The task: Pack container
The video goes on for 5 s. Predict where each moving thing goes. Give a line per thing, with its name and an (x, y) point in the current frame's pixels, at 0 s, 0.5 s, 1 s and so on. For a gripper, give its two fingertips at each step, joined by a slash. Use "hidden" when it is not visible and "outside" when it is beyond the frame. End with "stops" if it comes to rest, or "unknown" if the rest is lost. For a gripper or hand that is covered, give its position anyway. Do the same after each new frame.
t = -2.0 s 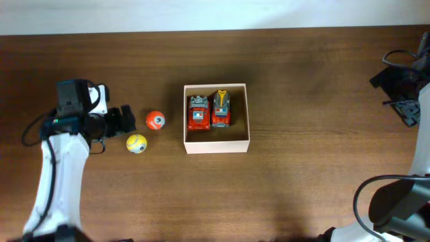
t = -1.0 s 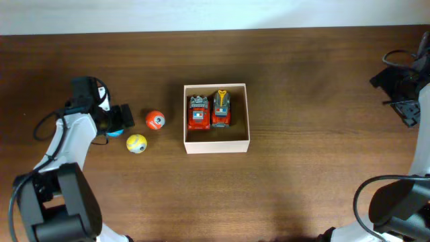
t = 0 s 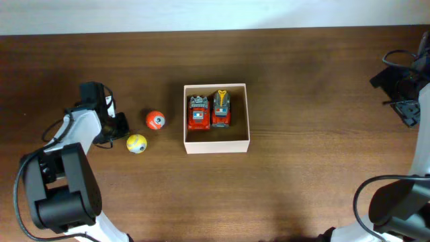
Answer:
robot's left gripper: (114, 136)/(126, 132) (105, 111)/(118, 107) (124, 89)/(141, 88) (184, 112)/(199, 119) (188, 118)/(203, 124) (186, 131)/(201, 135) (183, 134)/(203, 139) (182, 130)/(202, 135) (139, 103)/(167, 104) (138, 104)/(168, 105) (143, 116)/(170, 117)

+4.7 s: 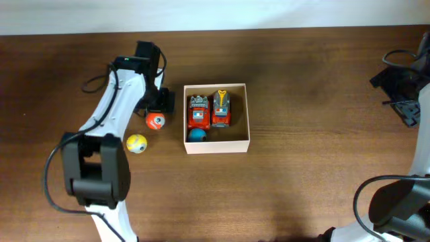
red-orange ball: (155, 120) (155, 120) (155, 120) (154, 121) (154, 122) (167, 118) (190, 111) (202, 118) (212, 129) (217, 136) (217, 136)
robot's left gripper: (141, 110)/(169, 111) (143, 117)/(170, 118) (143, 122)/(170, 122) (147, 121)/(168, 122) (150, 123)/(163, 123) (148, 106)/(162, 106) (185, 103)/(198, 107) (207, 109)/(219, 116) (210, 120)/(229, 132) (210, 119)/(229, 132) (166, 96)/(191, 102)

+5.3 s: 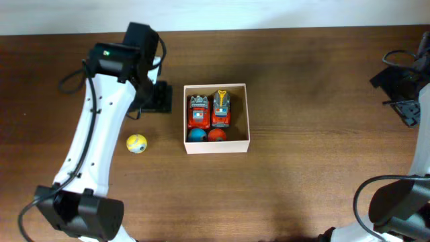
yellow ball: (136, 144) (136, 144) (136, 144) (136, 144) (136, 144) hidden hidden hidden hidden (144, 122) (145, 129)
robot's left gripper: (139, 108)/(166, 108) (130, 131)/(156, 129) (128, 144)/(153, 141) (123, 147)/(150, 142) (131, 149)/(144, 146) (137, 142)/(149, 139) (138, 137)/(149, 134) (138, 129)/(151, 126) (137, 124)/(151, 121) (127, 112)/(154, 105) (136, 120)/(155, 115)

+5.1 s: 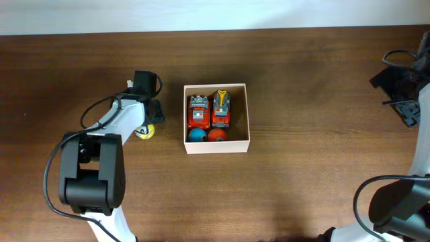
yellow ball: (145, 130) (150, 134) (151, 137) (151, 136) (152, 128) (159, 101) (194, 112) (209, 122) (218, 127) (228, 133) (235, 137)
robot's left gripper: (136, 120)/(155, 115) (137, 129)/(157, 124) (142, 140)/(162, 135) (148, 142)/(161, 139) (148, 132)/(161, 129) (153, 100)/(168, 98) (191, 110)/(204, 116) (209, 121)/(221, 127) (213, 125)/(225, 132) (209, 123)/(229, 134) (210, 122)/(230, 132)

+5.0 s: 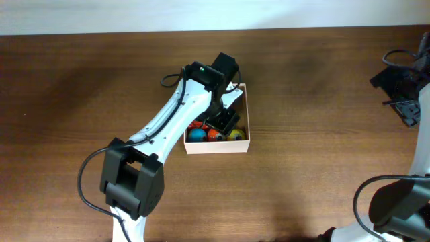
robot's left gripper: (210, 122)/(230, 132) (189, 82)/(220, 94) (110, 65)/(144, 58) (93, 68)/(126, 58) (91, 72)/(125, 62) (40, 36)/(84, 19) (51, 83)/(93, 67) (82, 137)/(117, 125) (94, 152)/(128, 144) (97, 158)/(132, 151) (97, 158)/(132, 151)

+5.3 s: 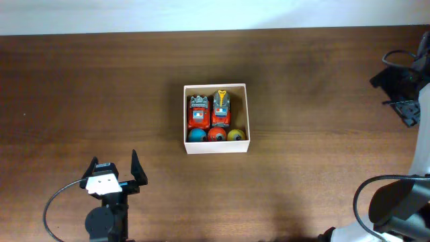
robot's right gripper: (377, 87)/(401, 116) (376, 87)/(401, 115) (365, 72)/(401, 100) (385, 93)/(421, 120) (350, 123)/(377, 141) (340, 137)/(365, 150) (324, 142)/(351, 154) (304, 148)/(339, 149) stops

